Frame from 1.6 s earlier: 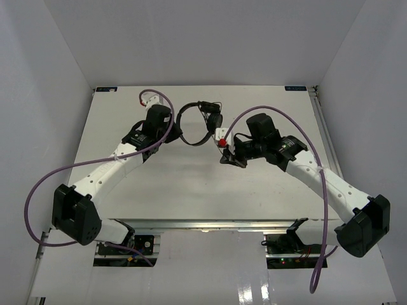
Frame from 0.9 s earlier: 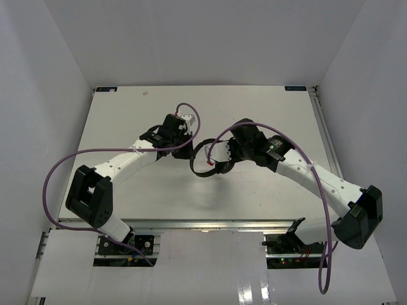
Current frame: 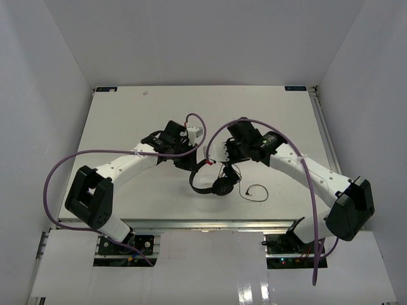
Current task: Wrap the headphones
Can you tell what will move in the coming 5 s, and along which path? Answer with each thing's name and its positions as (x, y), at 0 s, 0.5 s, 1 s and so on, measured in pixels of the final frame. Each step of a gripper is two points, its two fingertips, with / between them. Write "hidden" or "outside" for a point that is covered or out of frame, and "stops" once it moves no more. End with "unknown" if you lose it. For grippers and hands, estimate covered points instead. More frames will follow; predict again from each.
black wired headphones: (215, 177) (212, 176) (209, 176) (206, 171) (203, 166) (202, 161) (201, 147) (200, 131) (198, 131) (202, 154) (201, 167)
robot's left gripper: (197, 170)/(198, 170) (195, 175)/(195, 175) (191, 172)/(191, 172) (187, 166)/(187, 166) (184, 163)/(184, 163) (183, 160)/(184, 160) (186, 152)/(187, 152) (182, 137)/(183, 137) (179, 137)/(180, 137) (183, 155)/(183, 155) (183, 164)/(184, 164)
robot's right gripper: (234, 153)/(234, 150) (240, 142)/(242, 132) (247, 177)/(247, 167) (264, 219)/(257, 210) (264, 213)/(258, 206) (262, 211)/(260, 208) (260, 212)/(259, 212) (245, 185)/(245, 185) (228, 152)/(228, 152) (217, 127)/(217, 127) (219, 108)/(219, 108)

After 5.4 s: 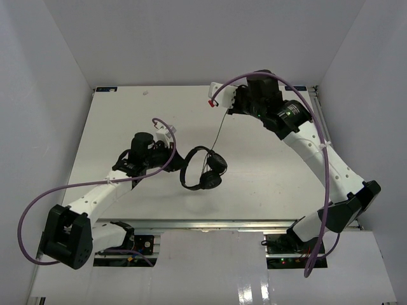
black wired headphones: (204, 168) (205, 163) (206, 153) (205, 134) (203, 119) (201, 118) (201, 123) (202, 131) (201, 146) (200, 149) (198, 149)
robot's left gripper: (187, 163)/(188, 163) (189, 164)/(189, 164) (190, 147)/(190, 147) (187, 131)/(188, 131) (185, 120)/(186, 120) (181, 122)/(181, 122) (181, 128)/(181, 128) (182, 135)/(183, 134) (182, 151)/(182, 150) (181, 154)/(182, 154) (179, 155)/(180, 154)
robot's right gripper: (237, 96)/(237, 96) (245, 107)/(245, 106) (238, 123)/(238, 123) (229, 136)/(229, 136) (225, 144)/(225, 143) (223, 147)/(223, 147) (218, 153)/(218, 153) (214, 156)/(214, 156) (212, 164)/(212, 164) (212, 165)/(212, 165) (212, 169)/(212, 168)

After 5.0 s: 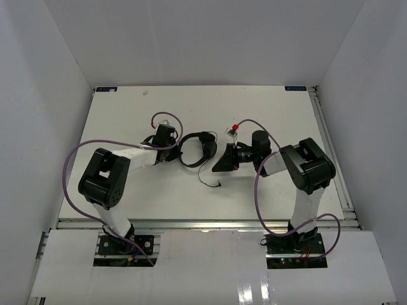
black wired headphones: (198, 149) (198, 151) (198, 151) (198, 151) (198, 153) (199, 157) (200, 162) (199, 164) stops
robot's left gripper: (179, 155)/(180, 154) (179, 155)/(180, 155) (179, 155)/(180, 155) (180, 156)/(180, 155) (179, 158)/(180, 158) (180, 159)/(181, 159) (180, 164)/(180, 164) (179, 164)/(180, 163) (175, 164)/(186, 163) (168, 149)/(184, 149) (155, 165)/(173, 168)
robot's right gripper: (212, 169)/(212, 169) (206, 183)/(206, 170) (218, 195)/(216, 183) (212, 191)/(211, 187) (211, 189)/(211, 188) (200, 146)/(200, 146) (202, 134)/(202, 134) (210, 142)/(210, 142) (209, 148)/(210, 144) (224, 139)/(230, 128) (246, 156)/(260, 141)

